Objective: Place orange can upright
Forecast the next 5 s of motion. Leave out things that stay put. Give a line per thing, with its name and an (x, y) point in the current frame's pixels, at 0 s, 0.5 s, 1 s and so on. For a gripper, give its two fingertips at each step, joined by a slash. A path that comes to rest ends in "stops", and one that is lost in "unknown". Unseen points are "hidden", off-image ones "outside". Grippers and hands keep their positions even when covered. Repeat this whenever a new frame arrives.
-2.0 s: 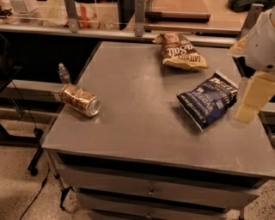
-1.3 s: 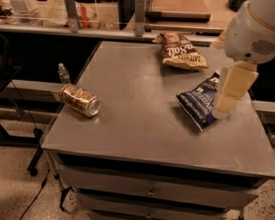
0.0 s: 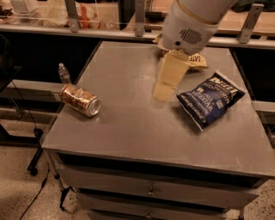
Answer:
robot gripper: (158, 106)/(155, 41) (120, 106)/(124, 48) (98, 106)/(114, 56) (84, 107)/(115, 63) (70, 108)/(115, 70) (65, 110)/(110, 72) (62, 114)/(107, 75) (64, 117)/(107, 79) (65, 120)/(107, 82) (66, 118)/(108, 82) (73, 115)/(103, 86)

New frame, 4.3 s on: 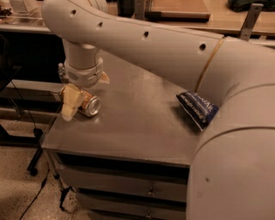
orange can: (80, 100) (81, 99) (82, 97) (83, 94) (84, 91) (85, 84) (89, 71) (86, 66) (82, 66) (79, 68) (76, 70)
robot gripper: (67, 119)/(108, 82) (69, 116)/(105, 84) (79, 113)/(98, 91) (81, 109)/(99, 89) (82, 106)/(100, 86) (84, 99)/(100, 81) (85, 86)/(98, 71) (80, 82)/(91, 66) (73, 81)/(86, 65) (68, 83)/(82, 66) (64, 86)/(78, 67)

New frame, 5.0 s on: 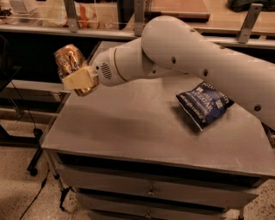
orange can: (76, 70) (79, 78) (82, 83) (85, 86) (87, 89) (86, 89) (84, 90) (84, 93) (84, 97) stops
robot gripper: (64, 86)/(78, 67) (67, 90)/(79, 74) (69, 94)/(82, 80) (71, 97)/(84, 85) (73, 99)/(86, 87) (72, 101)/(86, 87) (71, 103)/(84, 87) (71, 106)/(83, 89) (70, 109)/(83, 93) stops

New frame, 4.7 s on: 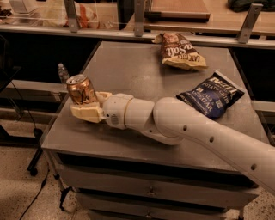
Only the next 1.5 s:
orange can: (85, 98) (85, 98) (70, 145) (56, 192)
robot gripper: (71, 110)/(83, 94) (70, 109)/(85, 92) (67, 115)/(96, 88) (66, 120)/(106, 85)

